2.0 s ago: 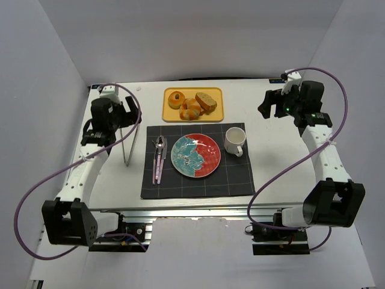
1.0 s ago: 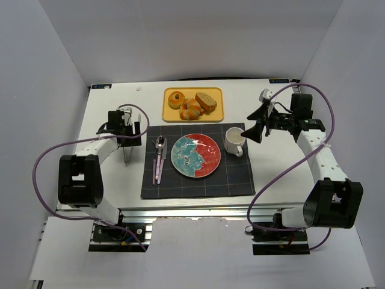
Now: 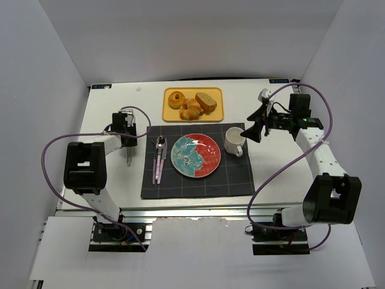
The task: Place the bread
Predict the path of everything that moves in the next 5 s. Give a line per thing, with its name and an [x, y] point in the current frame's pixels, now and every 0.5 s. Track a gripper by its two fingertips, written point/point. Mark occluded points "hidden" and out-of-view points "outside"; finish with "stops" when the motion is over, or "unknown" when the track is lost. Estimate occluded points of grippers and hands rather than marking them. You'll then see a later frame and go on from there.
metal tongs: [130, 138] [138, 127] [157, 109] [175, 112] [179, 111] [180, 110] [182, 111] [183, 112] [183, 117] [181, 113] [181, 120]
robot's left gripper: [126, 143]/[134, 143] [134, 137]/[137, 136] [155, 114]/[162, 112] [171, 119]/[179, 118] [173, 117]/[182, 116] [176, 117]/[184, 115] [177, 117]/[185, 115] [178, 118]/[187, 116] [180, 123]/[185, 122] [180, 122]/[184, 121] [173, 113]/[178, 113]

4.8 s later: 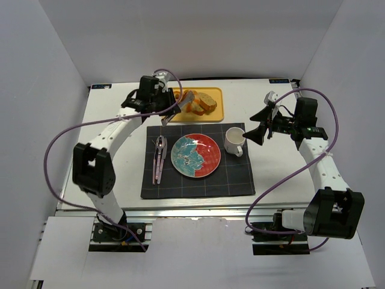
metal tongs: [179, 106] [183, 138] [188, 154] [179, 137] [164, 109] [166, 102] [166, 104] [166, 105] [164, 106] [162, 122] [166, 147]
twisted golden bread roll: [189, 102] [198, 133] [202, 149] stops
small round bagel: [176, 99] [176, 99] [176, 99] [176, 99] [176, 99] [176, 99] [176, 99] [177, 99] [178, 101] [182, 114] [190, 138]
robot's left gripper: [176, 111]/[181, 111] [176, 141]/[180, 141] [182, 157]/[189, 158] [181, 149]/[187, 149] [163, 112]/[168, 111] [162, 106]/[170, 104] [161, 112]/[168, 110] [163, 113]/[170, 111] [163, 112]/[167, 111] [159, 118]/[162, 117] [167, 157]/[171, 157]

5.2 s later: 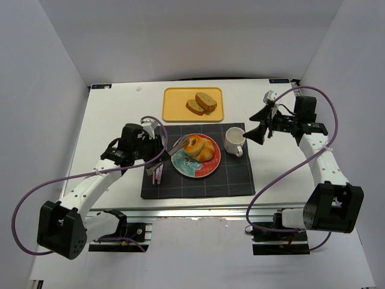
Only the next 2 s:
metal tongs: [169, 153] [167, 151] [143, 131] [127, 132] [125, 134]
robot's left gripper: [167, 157]/[171, 157] [163, 155]/[170, 154] [147, 132]/[148, 132] [125, 137]/[130, 137] [116, 136]/[133, 134]
robot's right gripper: [243, 134]/[249, 119] [243, 135]/[249, 119] [243, 135]/[249, 120] [243, 137]/[249, 122] [247, 131]/[258, 119]

